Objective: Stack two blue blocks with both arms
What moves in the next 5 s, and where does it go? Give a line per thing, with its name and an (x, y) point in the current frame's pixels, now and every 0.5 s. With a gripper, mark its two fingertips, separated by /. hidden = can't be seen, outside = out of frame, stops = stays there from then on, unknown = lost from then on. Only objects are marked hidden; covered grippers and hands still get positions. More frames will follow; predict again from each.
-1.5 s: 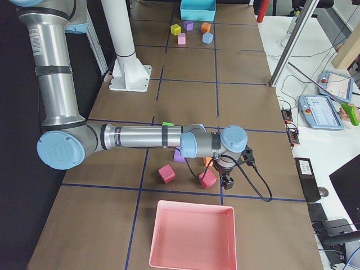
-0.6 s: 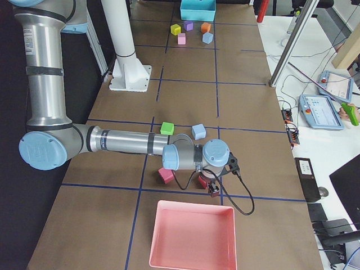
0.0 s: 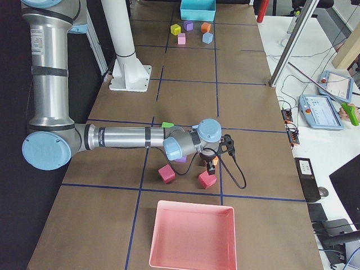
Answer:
light blue block: (199, 132) (199, 132) (199, 132) (199, 132) (200, 123) (202, 113) (204, 100) (205, 82) (205, 75) (203, 76) (201, 77)
robot's right gripper: (204, 157)/(209, 174) (208, 126)/(213, 140) (205, 119)/(210, 132) (199, 123)/(205, 135) (196, 129)/(201, 139) (195, 123)/(199, 131) (201, 90)/(202, 97) (204, 73)/(204, 79) (204, 73)/(203, 78) (201, 74)/(200, 79) (199, 76)/(199, 82)

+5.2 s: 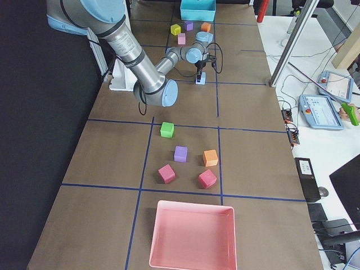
robot's left gripper: outside outside (204, 4)/(201, 7) (207, 15)/(203, 19) (209, 23)/(204, 27) (209, 28)/(204, 32) (208, 31)/(203, 35) (208, 33)/(203, 37) (207, 36)/(202, 39) (208, 36)/(206, 38) (206, 47)/(205, 50)
robot's right gripper: (199, 77)/(199, 82) (202, 66)/(201, 75) (204, 64)/(203, 75) (210, 77)/(210, 89) (211, 83)/(210, 95) (211, 84)/(210, 96) (211, 86)/(211, 98) (213, 88)/(212, 100) (213, 89)/(213, 101) (213, 88)/(213, 100) (215, 91)/(214, 104)

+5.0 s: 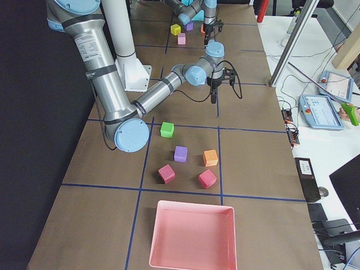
light blue block: (209, 43) (205, 53) (201, 62) (199, 67) (199, 67) (199, 68) stops
robot's left gripper: (207, 46)/(205, 49) (199, 61)/(198, 65) (198, 67)/(197, 71) (196, 68)/(196, 73) (197, 69)/(196, 73) (196, 69)/(195, 73) (196, 70)/(195, 74) (196, 70)/(195, 74) (197, 71)/(196, 75) (198, 65)/(196, 72) (200, 43)/(197, 49)
robot's right gripper: (214, 91)/(214, 103) (215, 97)/(215, 109) (215, 98)/(215, 111) (215, 98)/(215, 111) (215, 99)/(215, 112) (215, 100)/(214, 112) stops

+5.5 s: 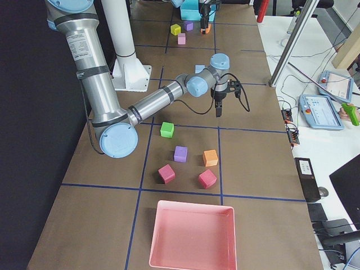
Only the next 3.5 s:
robot's left gripper: (206, 29)/(204, 34) (210, 13)/(206, 18) (211, 1)/(207, 5) outside/(207, 1) stops
robot's right gripper: (217, 103)/(217, 116) (227, 115)/(228, 130) (223, 138)/(226, 155) (217, 148)/(220, 165) (216, 149)/(219, 167) (213, 155)/(215, 173) (209, 159)/(211, 178) (210, 160)/(212, 178)

